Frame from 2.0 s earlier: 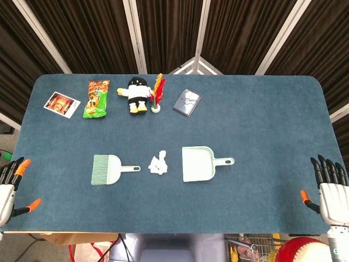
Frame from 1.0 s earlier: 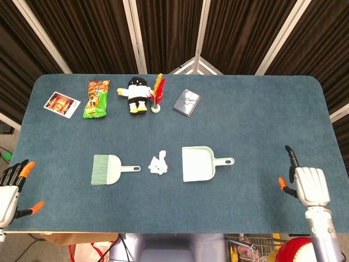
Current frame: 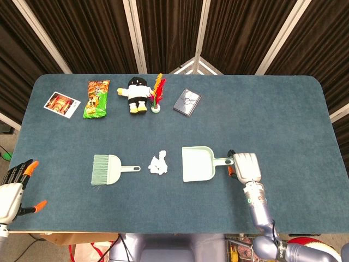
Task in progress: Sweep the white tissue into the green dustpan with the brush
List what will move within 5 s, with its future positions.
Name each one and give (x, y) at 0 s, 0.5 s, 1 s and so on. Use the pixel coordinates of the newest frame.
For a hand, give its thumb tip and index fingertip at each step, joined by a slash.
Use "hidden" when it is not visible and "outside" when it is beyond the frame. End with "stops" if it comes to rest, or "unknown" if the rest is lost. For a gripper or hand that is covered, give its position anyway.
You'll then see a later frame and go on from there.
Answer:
green hand brush: (111, 169) (111, 169) (111, 169) (111, 169) (111, 169) (111, 169) (111, 169) (111, 169) (113, 170) (126, 166) (144, 162)
left robot hand: (46, 201)/(38, 162) (46, 201)/(38, 161) (46, 201)/(38, 162) (51, 191)/(43, 151) (76, 168)/(76, 144) (106, 168)/(106, 156) (121, 171)/(122, 161) (126, 172)/(127, 163) (129, 173)/(129, 165) (139, 168)/(139, 159) (156, 163)/(156, 155)

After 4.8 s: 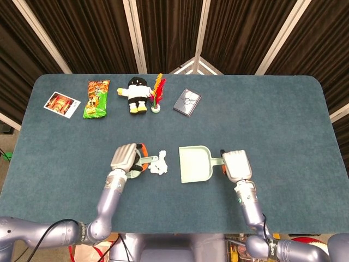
green hand brush: (135, 163) (158, 161) (179, 157) (187, 152) (177, 148) (174, 152) (188, 156) (197, 155) (194, 151) (167, 141) (128, 134)
green dustpan: (200, 164) (200, 165) (202, 165) (202, 166) (201, 166) (200, 166) (201, 167) (201, 169) stops
crumpled white tissue: (158, 164) hidden hidden (189, 164) (186, 163) (185, 164) (192, 166) (197, 168) stops
left robot hand: (147, 164)/(147, 156) (170, 162)/(170, 153) (191, 158)/(191, 149) (197, 153)/(197, 143) (184, 150)/(183, 141) (181, 154)/(181, 145) (198, 158)/(197, 149) (206, 158)/(205, 149) (199, 153)/(198, 144) (170, 147)/(170, 137) (131, 144)/(133, 133)
right robot hand: (223, 165)/(222, 155) (224, 166)/(222, 155) (225, 167)/(224, 156) (226, 167)/(224, 156) (224, 168)/(222, 156) (224, 168)/(222, 156) (224, 169)/(222, 156) (225, 171)/(222, 157) (225, 173)/(221, 158) (227, 174)/(221, 153) (230, 174)/(221, 147)

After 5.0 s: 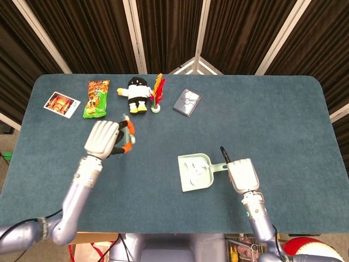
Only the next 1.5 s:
green hand brush: (128, 134) (117, 151) (129, 156) (133, 156)
left robot hand: (131, 144)/(133, 133) (114, 165)/(123, 134) (115, 161)/(118, 123) (82, 186)/(82, 146)
right robot hand: (230, 174)/(221, 147) (225, 178)/(216, 150) (230, 176)/(221, 148) (254, 180)/(251, 149)

